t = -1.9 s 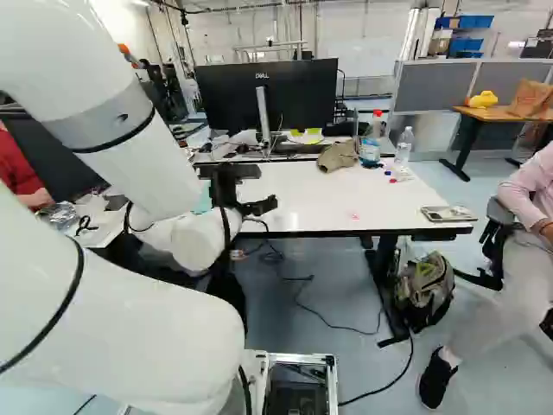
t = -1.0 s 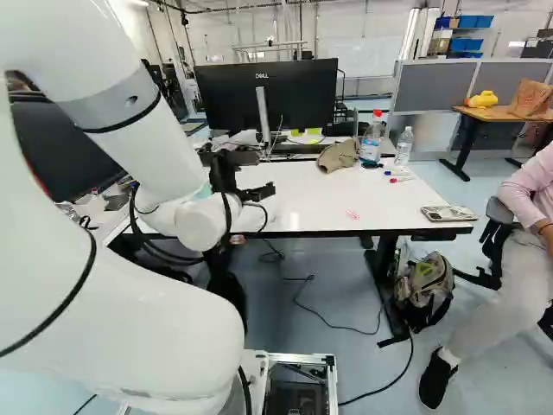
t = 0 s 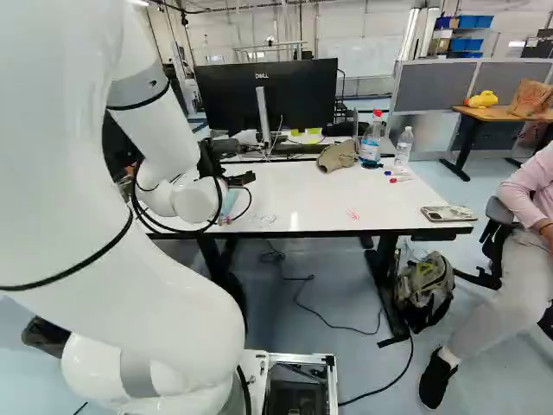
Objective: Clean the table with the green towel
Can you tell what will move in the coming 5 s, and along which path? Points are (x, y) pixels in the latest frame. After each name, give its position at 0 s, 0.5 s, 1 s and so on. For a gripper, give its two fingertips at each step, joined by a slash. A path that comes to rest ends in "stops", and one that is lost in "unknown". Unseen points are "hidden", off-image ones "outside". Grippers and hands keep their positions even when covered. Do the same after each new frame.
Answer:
green towel: (215, 199) (215, 199) (215, 199) (215, 198) (215, 197) (214, 196) (220, 190) (232, 185) (244, 184) (248, 179) (253, 174)
robot's right gripper: (216, 179)/(251, 175) (205, 186)/(240, 181) (198, 196)/(232, 191) (197, 203)/(232, 197) (210, 201)/(221, 199) (213, 198)/(217, 197) (218, 189)/(222, 189) (230, 186)/(234, 186) (243, 186)/(247, 186) (251, 185)/(255, 185) (250, 175)/(254, 175)

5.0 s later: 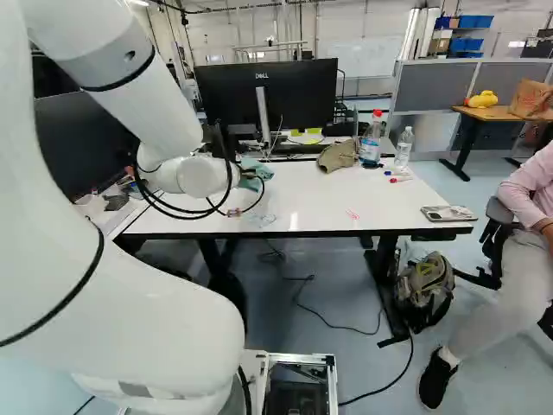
green towel: (253, 174) (253, 171) (254, 180) (254, 192) (255, 204) (256, 209) (259, 212) (261, 215) (261, 217) (263, 219) (275, 218)
robot's right gripper: (250, 175)/(254, 175) (250, 171)/(254, 171) (249, 182)/(253, 182) (251, 191)/(255, 191) (250, 201)/(255, 201) (255, 210)/(260, 211) (259, 209)/(263, 209) (259, 211)/(264, 211) (260, 220)/(265, 220) (261, 220)/(265, 220) (275, 220)/(279, 221)

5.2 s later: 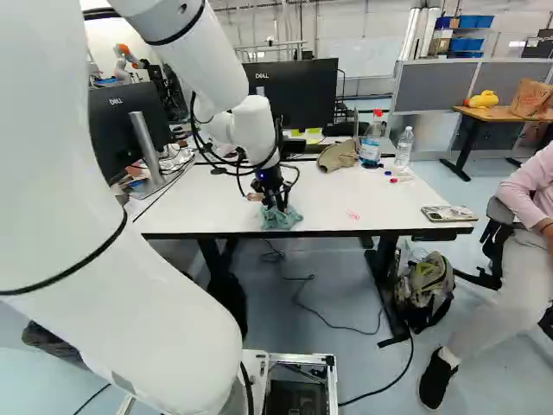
green towel: (281, 217) (289, 210) (281, 207) (273, 205) (265, 202) (257, 209) (248, 215) (250, 221) (261, 222) (272, 216) (269, 210)
robot's right gripper: (281, 218)/(285, 219) (289, 211)/(293, 212) (288, 203)/(292, 203) (277, 200)/(281, 200) (263, 203)/(267, 203) (250, 208)/(254, 208) (243, 216)/(247, 216) (247, 225)/(251, 225) (261, 226)/(265, 226) (272, 218)/(276, 219) (268, 210)/(272, 210)

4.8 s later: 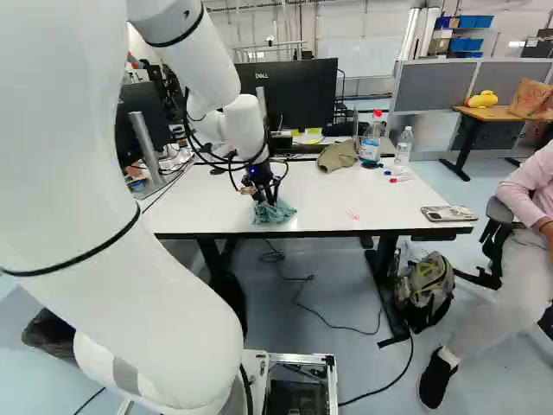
green towel: (273, 212) (263, 207) (253, 204) (247, 202) (239, 201) (226, 207) (219, 215) (219, 215) (233, 211) (246, 206) (252, 205)
robot's right gripper: (271, 213)/(275, 213) (262, 207)/(266, 207) (249, 207)/(253, 207) (247, 203)/(251, 202) (237, 200)/(241, 200) (225, 206)/(229, 206) (217, 215)/(222, 214) (217, 215)/(222, 214) (228, 206)/(232, 206) (244, 205)/(248, 204) (250, 202)/(254, 202)

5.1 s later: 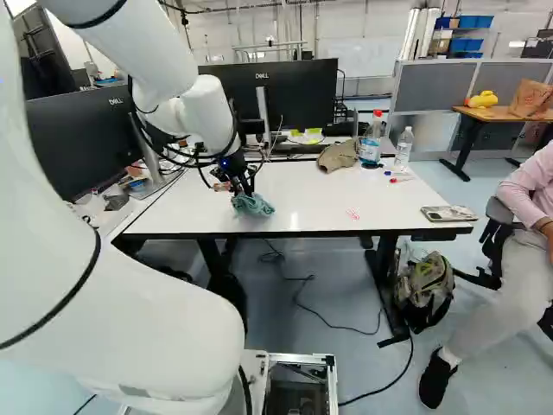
green towel: (252, 205) (253, 212) (253, 214) (255, 216) (262, 217) (274, 211) (278, 205) (271, 203) (259, 206) (248, 213) (248, 220)
robot's right gripper: (250, 203)/(254, 203) (251, 211)/(255, 211) (252, 216)/(256, 216) (251, 219)/(256, 219) (260, 219)/(264, 219) (274, 213)/(278, 214) (281, 205)/(284, 206) (270, 203)/(274, 203) (257, 207)/(260, 207) (245, 215)/(249, 214) (246, 223)/(250, 223)

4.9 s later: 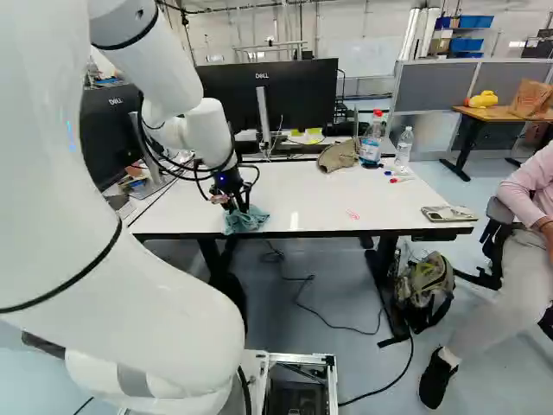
green towel: (245, 220) (258, 220) (272, 214) (277, 206) (269, 203) (257, 206) (246, 212) (240, 219) (241, 221) (234, 216) (221, 215)
robot's right gripper: (244, 222)/(248, 222) (257, 222)/(262, 222) (271, 215)/(275, 215) (277, 207)/(281, 207) (269, 203)/(272, 203) (255, 207)/(259, 207) (243, 214)/(247, 213) (238, 223)/(242, 222) (240, 224)/(245, 224) (234, 213)/(238, 213) (218, 214)/(223, 213)

